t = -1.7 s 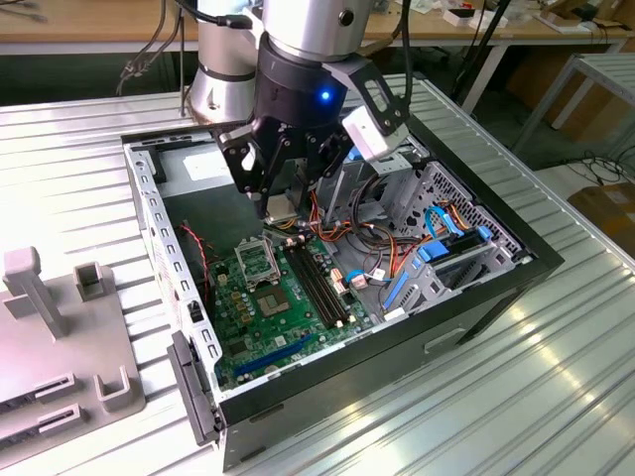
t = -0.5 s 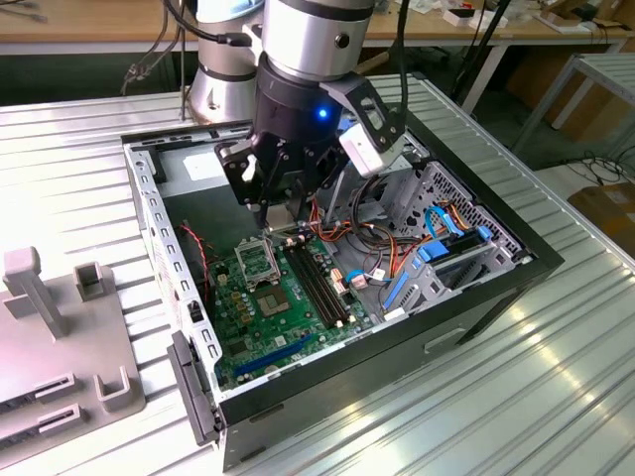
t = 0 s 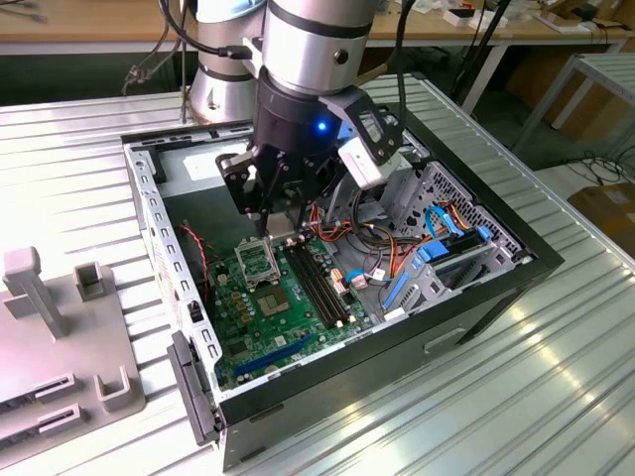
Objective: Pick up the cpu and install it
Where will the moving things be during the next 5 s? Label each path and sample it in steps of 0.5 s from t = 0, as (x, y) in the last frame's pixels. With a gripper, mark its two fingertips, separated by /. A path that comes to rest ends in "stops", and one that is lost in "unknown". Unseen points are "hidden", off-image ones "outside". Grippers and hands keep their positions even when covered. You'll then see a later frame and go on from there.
square silver CPU: (280, 225) (280, 227) (280, 227) (280, 227) (279, 233) (278, 239) (278, 245) (277, 252) stops
gripper: (292, 224)/(261, 231) (291, 226)/(261, 233) (291, 226)/(261, 233) (291, 226)/(261, 233) (290, 231)/(260, 238) (290, 236)/(261, 244) (290, 243)/(262, 251) (288, 250)/(260, 258) stops

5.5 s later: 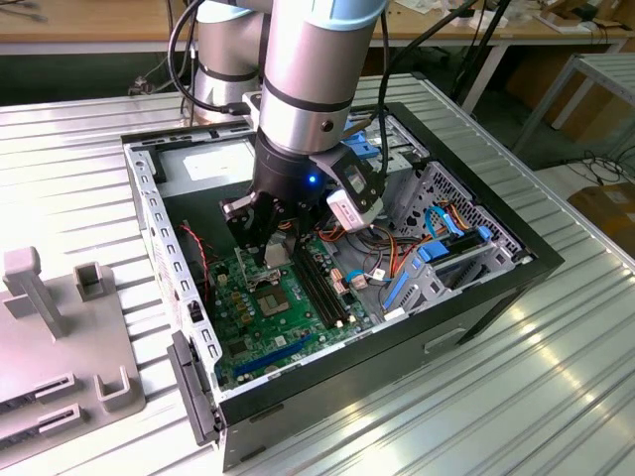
square silver CPU: (276, 255) (276, 260) (276, 265) (276, 266) (275, 267) (275, 268) (275, 271) (276, 278) (276, 284) (275, 289) (275, 293)
gripper: (288, 253)/(260, 261) (287, 258)/(259, 265) (286, 263)/(260, 271) (286, 265)/(260, 274) (286, 265)/(260, 274) (286, 265)/(260, 274) (286, 268)/(260, 277) (286, 274)/(261, 283) (287, 280)/(261, 288) (287, 286)/(261, 294) (286, 290)/(260, 298)

